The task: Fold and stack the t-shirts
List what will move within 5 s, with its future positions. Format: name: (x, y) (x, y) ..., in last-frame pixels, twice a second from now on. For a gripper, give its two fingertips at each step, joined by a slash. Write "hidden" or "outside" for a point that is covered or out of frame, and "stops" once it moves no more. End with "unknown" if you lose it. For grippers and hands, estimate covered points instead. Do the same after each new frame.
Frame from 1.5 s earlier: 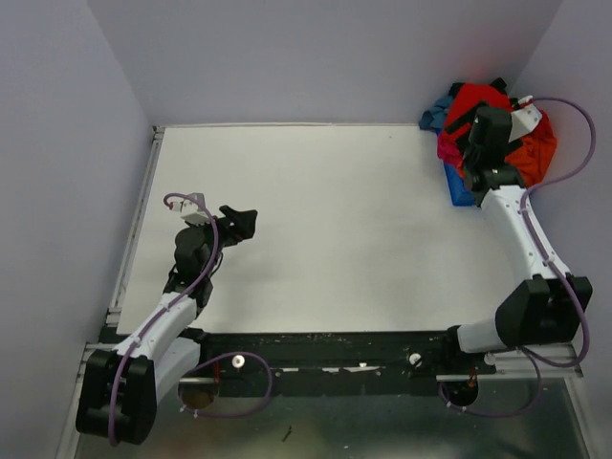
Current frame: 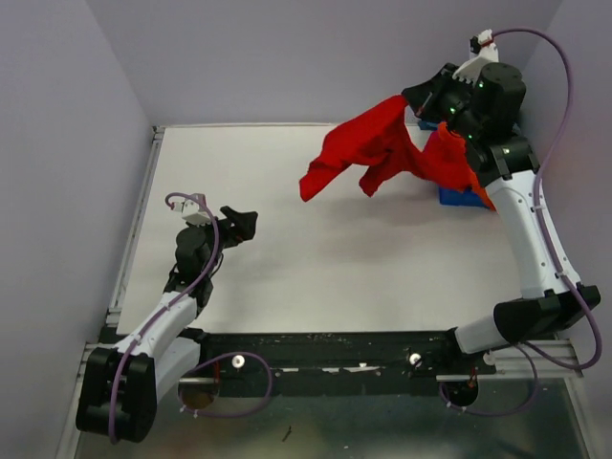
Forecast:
red t-shirt: (387, 150) (341, 235) (341, 235) (341, 235) (342, 235) (342, 235) (343, 235) (350, 233) (364, 230) stops
robot's left gripper: (233, 218)/(255, 212) (258, 217)/(280, 214) (277, 226)/(296, 224) (280, 232)/(295, 229) (280, 229)/(280, 229) (271, 209)/(289, 207) (279, 227)/(289, 226) (284, 197)/(284, 197) (280, 159)/(302, 155) (302, 238)/(323, 242) (317, 229)/(337, 238)
robot's right gripper: (405, 91)/(405, 91) (378, 185)/(397, 190) (336, 238)/(352, 233) (314, 271)/(330, 262) (292, 282)/(305, 273) (319, 269)/(319, 269) (326, 274)/(326, 274) (349, 261)/(349, 261) (377, 199)/(377, 199) (368, 216)/(368, 216) (365, 219)/(365, 219)

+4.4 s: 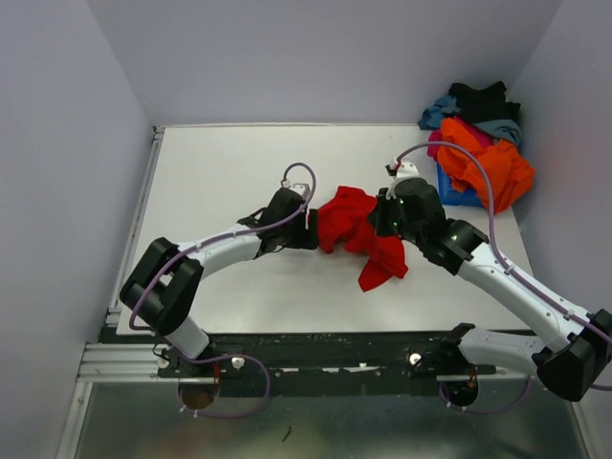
red t-shirt: (366, 232) (366, 233) (363, 233) (344, 210) (336, 155) (239, 160) (209, 192) (251, 193) (317, 214) (321, 229) (321, 229)
robot's left gripper: (298, 239)/(319, 242) (312, 231)/(333, 239) (328, 224)/(328, 224) (296, 154)/(296, 154) (233, 82)/(233, 82) (185, 68)/(185, 68) (209, 121)/(209, 121) (302, 128)/(302, 128) (362, 145)/(383, 149) (279, 156)/(309, 154) (247, 180)/(274, 176)
robot's right gripper: (369, 216)/(369, 216) (365, 219)/(365, 219) (365, 220)/(365, 220) (389, 225)/(389, 225) (433, 119)/(433, 119) (432, 80)/(433, 80) (332, 204)/(346, 201) (342, 201)/(359, 198) (370, 214)/(393, 212) (377, 216)/(399, 219) (401, 201)/(419, 211)

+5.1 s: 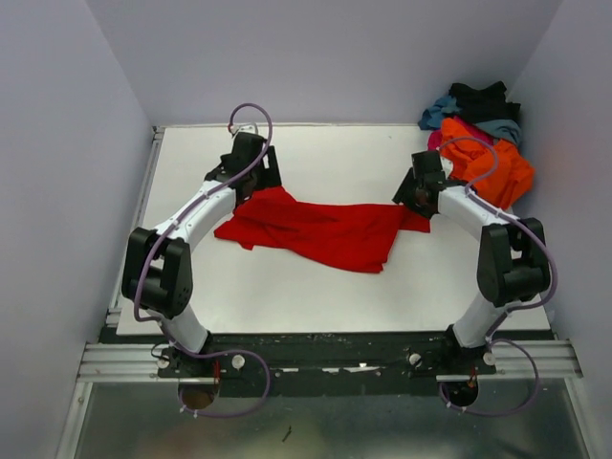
red t-shirt: (321, 229) (321, 229) (321, 229) (318, 224) (304, 205) (290, 186) (294, 204) (312, 209) (316, 203) stops
robot's left gripper: (246, 183)/(274, 178) (240, 198)/(266, 193) (254, 201)/(254, 201) (253, 188)/(253, 188) (232, 110)/(232, 110) (157, 110)/(157, 110) (207, 85)/(207, 85) (228, 126)/(256, 119) (213, 209)/(238, 198) (208, 234)/(233, 220) (214, 260)/(239, 246)
robot's right gripper: (399, 202)/(417, 211) (402, 213)/(402, 213) (399, 209)/(412, 216) (406, 209)/(406, 209) (410, 132)/(410, 132) (434, 150)/(434, 150) (411, 136)/(411, 136) (390, 149)/(408, 157) (414, 201)/(423, 207) (420, 224)/(430, 232) (423, 235)/(429, 240)

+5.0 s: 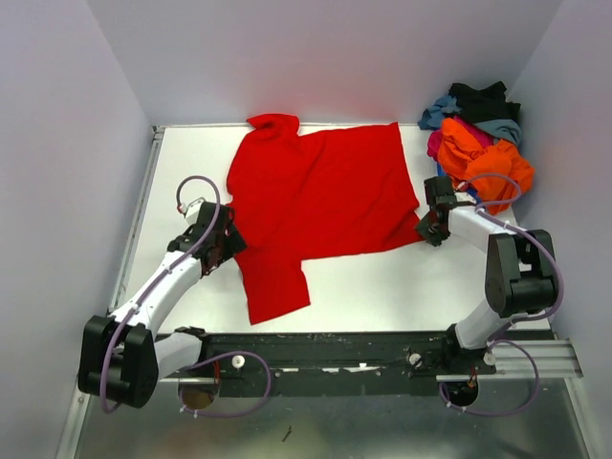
robot's left gripper: (214, 260)/(239, 246) (217, 239)/(239, 227) (213, 227)/(226, 219) (222, 211)/(228, 208) (212, 215)/(212, 215) (206, 211)/(214, 205) (214, 232)/(222, 225) (210, 212)/(210, 212) (204, 222)/(222, 210) (228, 265)/(243, 256) (236, 300)/(250, 293)
robot's right gripper: (423, 235)/(429, 240) (435, 231)/(435, 231) (436, 239)/(436, 239) (436, 239)/(436, 239) (439, 232)/(439, 232) (432, 237)/(432, 237) (432, 237)/(432, 237) (428, 236)/(428, 236) (422, 236)/(422, 236) stops

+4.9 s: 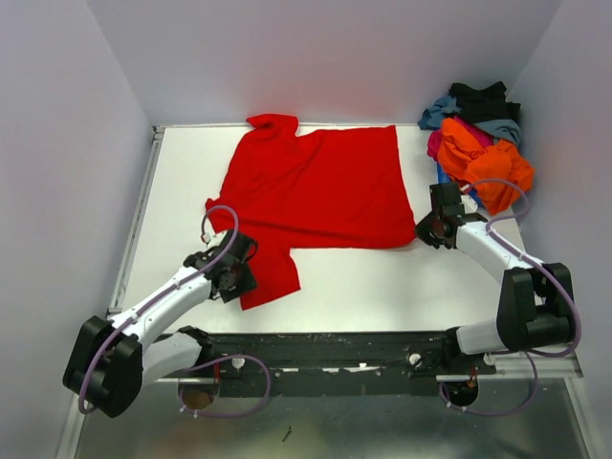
red t-shirt: (309, 198) (309, 198) (310, 196) (312, 190) (312, 192) (312, 192) (312, 181) (311, 178) (311, 176) stops
robot's left gripper: (238, 295)/(252, 288) (241, 301)/(246, 299) (246, 280)/(246, 280) (227, 228)/(227, 228) (213, 233)/(213, 233) (219, 221)/(219, 221) (225, 171)/(225, 171) (227, 151)/(227, 151) (229, 141)/(229, 141) stops
robot's right gripper: (419, 235)/(419, 235) (419, 235)/(419, 235) (419, 234)/(419, 234) (417, 219)/(417, 219) (418, 236)/(418, 236) (418, 226)/(418, 226) (415, 207)/(415, 207) (410, 193)/(410, 193) (407, 189)/(407, 189) (410, 183)/(410, 183) (411, 183)/(411, 183)

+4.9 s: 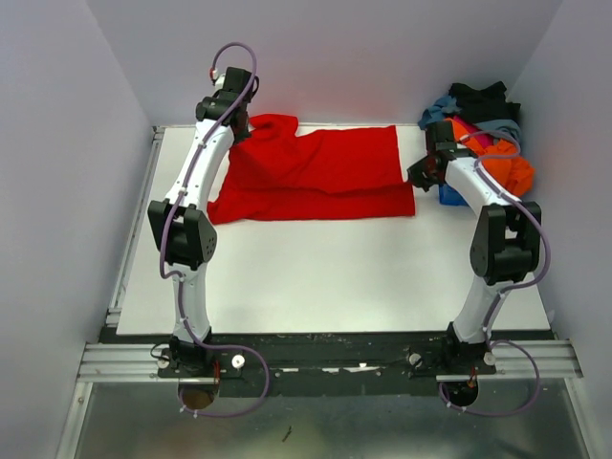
robot's left gripper: (229, 141)/(229, 141) (232, 135)/(232, 135) (239, 129)/(239, 129) (233, 134)/(260, 127) (206, 190)/(228, 173) (203, 208)/(221, 190) (209, 213)/(223, 197) (212, 216)/(222, 205) (213, 213)/(213, 213) (196, 218)/(211, 203) (213, 233)/(222, 221)
robot's right gripper: (412, 182)/(412, 182) (411, 181)/(411, 181) (409, 181)/(409, 181) (409, 184)/(417, 195) (407, 206)/(412, 214) (406, 207)/(409, 212) (412, 211)/(412, 211) stops

